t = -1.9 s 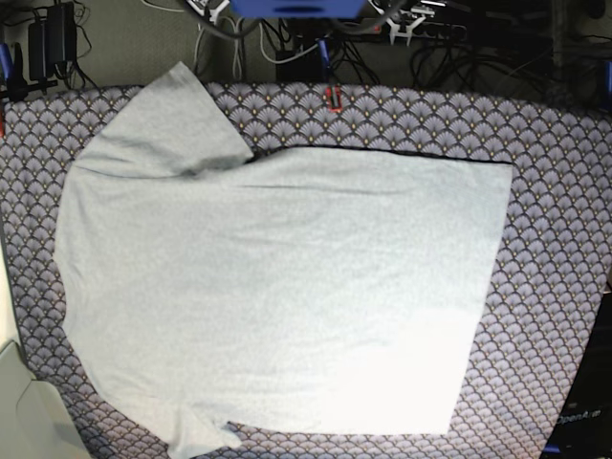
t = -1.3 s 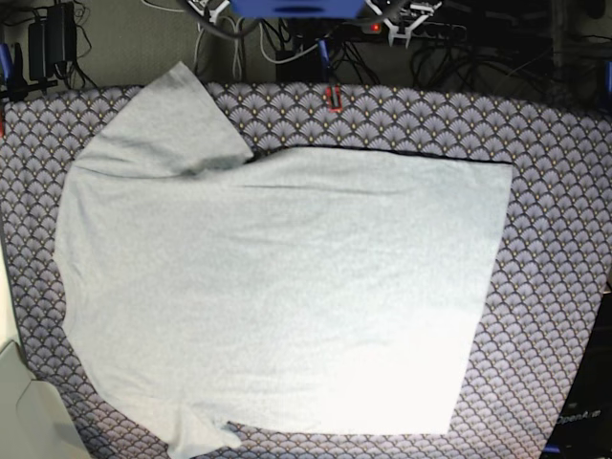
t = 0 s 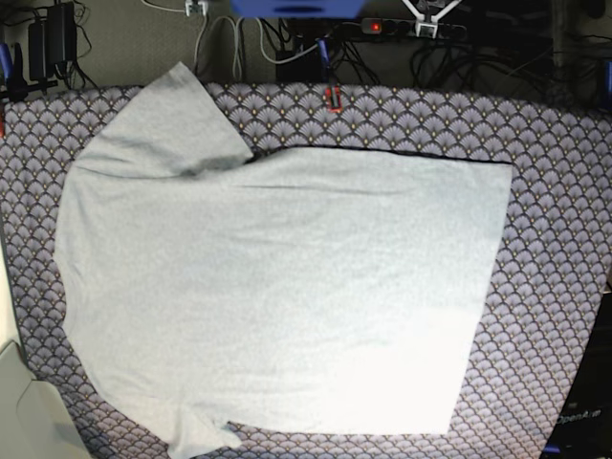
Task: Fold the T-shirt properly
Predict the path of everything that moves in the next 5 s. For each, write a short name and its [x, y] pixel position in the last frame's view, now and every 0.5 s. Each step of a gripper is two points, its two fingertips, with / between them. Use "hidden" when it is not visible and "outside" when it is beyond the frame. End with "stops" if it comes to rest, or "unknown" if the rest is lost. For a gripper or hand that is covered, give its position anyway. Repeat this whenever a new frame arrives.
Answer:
robot's left gripper: outside [406, 25]/[406, 25] [464, 57]/[463, 57] [530, 88]/[505, 92] [555, 106]/[532, 113] [556, 121]/[533, 128] [557, 135]/[534, 143] [556, 147]/[534, 157] [541, 167]/[523, 180] [510, 170]/[492, 181] [506, 174]/[493, 182]
robot's right gripper: outside [178, 12]/[176, 12] [138, 70]/[135, 70] [137, 140]/[120, 138] [114, 143]/[102, 136] [128, 122]/[117, 115] [140, 118]/[129, 112] [157, 116]/[154, 114] stops

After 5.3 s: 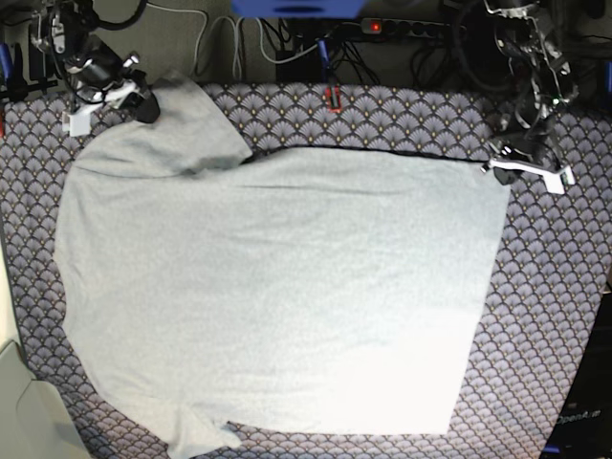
light grey T-shirt: [269, 281] [269, 289] [269, 304] [271, 324] [271, 336] stops
robot's left gripper: [498, 176]/[496, 177] [501, 197]/[499, 198] [510, 278]/[508, 279] [497, 312]/[495, 313] [493, 336]/[491, 336] [487, 335]/[485, 336] [497, 341]/[478, 349] [510, 311]/[479, 322] [495, 279]/[465, 291] [491, 277]/[461, 289] [490, 277]/[462, 289]
robot's right gripper: [153, 113]/[151, 113] [143, 140]/[142, 140] [110, 241]/[108, 241] [95, 299]/[94, 298] [108, 323]/[106, 323] [111, 326]/[109, 326] [114, 327]/[107, 327] [109, 314]/[93, 315] [85, 284]/[68, 283] [87, 265]/[70, 264] [57, 260]/[41, 259]

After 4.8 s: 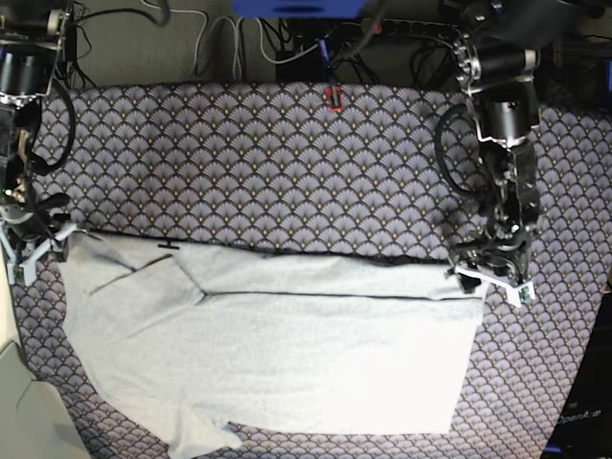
light grey T-shirt: [267, 338] [267, 338] [267, 338] [267, 337] [267, 333] [273, 310] [282, 276] [288, 248] [292, 231] stops
robot's left gripper: [491, 276]/[461, 289] [476, 279]/[474, 280] [478, 279]/[476, 280] [478, 279]/[476, 280] [486, 275]/[484, 276] [498, 266]/[496, 267] [526, 209]/[524, 210] [528, 164]/[526, 164] [539, 160]/[537, 161] [541, 159]/[539, 160] [555, 154]/[529, 159]
robot's right gripper: [69, 261]/[52, 259] [66, 250]/[45, 249] [72, 249]/[53, 245] [74, 246]/[56, 243] [66, 230]/[64, 230] [75, 201]/[73, 201] [75, 153]/[73, 153] [91, 113]/[89, 113] [73, 114]/[71, 115] [70, 109]/[67, 110] [78, 107]/[58, 110]

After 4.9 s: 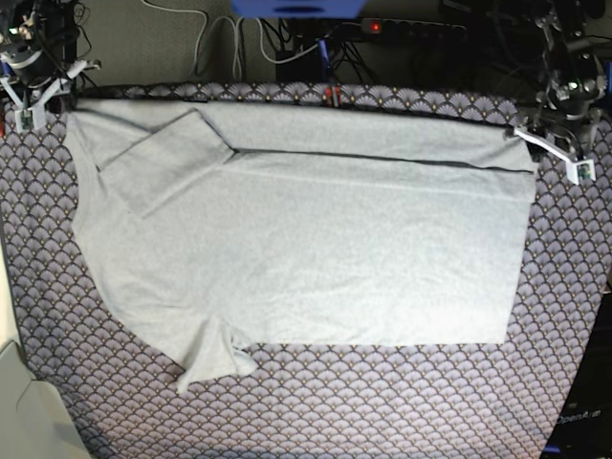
robot's left gripper: [553, 154]/[531, 159] [600, 169]/[574, 180] [602, 239]/[577, 255] [550, 287]/[523, 297] [535, 306]/[510, 317] [538, 308]/[513, 320] [539, 308]/[514, 319] [536, 313]/[511, 325] [526, 322]/[500, 332] [520, 299]/[494, 309] [513, 298]/[494, 305]
robot's right gripper: [74, 108]/[63, 110] [27, 143]/[2, 143] [82, 269]/[57, 275] [115, 314]/[92, 318] [122, 323]/[98, 327] [114, 301]/[89, 302] [129, 304]/[105, 305] [124, 300]/[122, 300] stops

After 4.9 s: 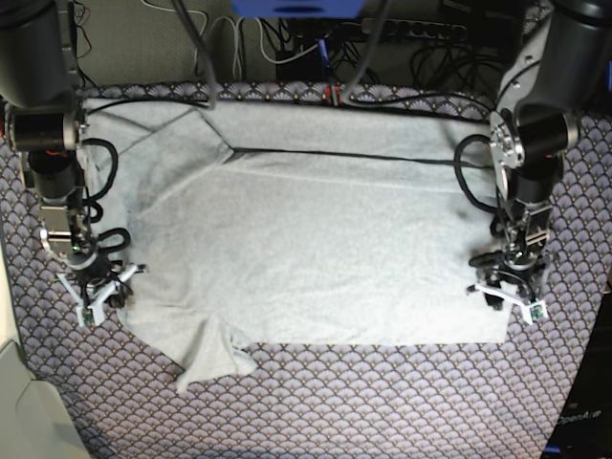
light grey T-shirt: [292, 228] [292, 227] [292, 224] [293, 212] [293, 195] [290, 180] [286, 172] [285, 166] stops
robot's left gripper: [516, 297]/[491, 306] [504, 302]/[503, 303] [517, 311]/[516, 311] [524, 292]/[522, 293] [536, 285]/[534, 285] [549, 226]/[547, 227] [548, 209]/[547, 210] [556, 205]/[555, 205] [554, 202]/[553, 202] [560, 185]/[539, 194] [560, 186]/[537, 196]
robot's right gripper: [123, 300]/[121, 300] [123, 300]/[121, 300] [106, 281]/[104, 282] [98, 275]/[96, 276] [87, 236]/[85, 237] [91, 177]/[89, 177] [94, 145]/[92, 146] [88, 142]/[86, 143] [82, 133]/[80, 134] [79, 130]/[72, 132] [68, 136]/[52, 140]

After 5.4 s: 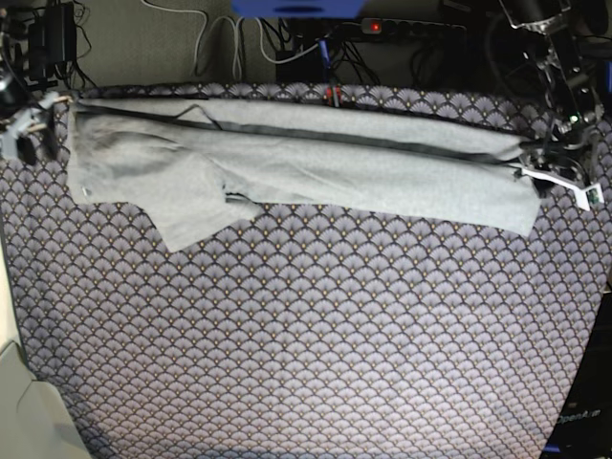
robot's left gripper: [560, 185]/[537, 195] [546, 183]/[524, 193] [550, 192]/[527, 202] [548, 186]/[525, 196] [548, 186]/[525, 196] [544, 178]/[521, 188] [544, 178]/[522, 188] [548, 180]/[525, 190] [548, 180]/[526, 190] [548, 180]/[526, 190] [556, 192]/[533, 202]
robot's right gripper: [61, 159]/[43, 164] [130, 249]/[112, 258] [168, 234]/[152, 241] [190, 231]/[173, 238] [179, 225]/[177, 226] [146, 228]/[144, 229] [127, 171]/[124, 172] [129, 148]/[127, 149] [117, 144]/[112, 146] [104, 146]/[93, 150] [123, 150]/[112, 154]

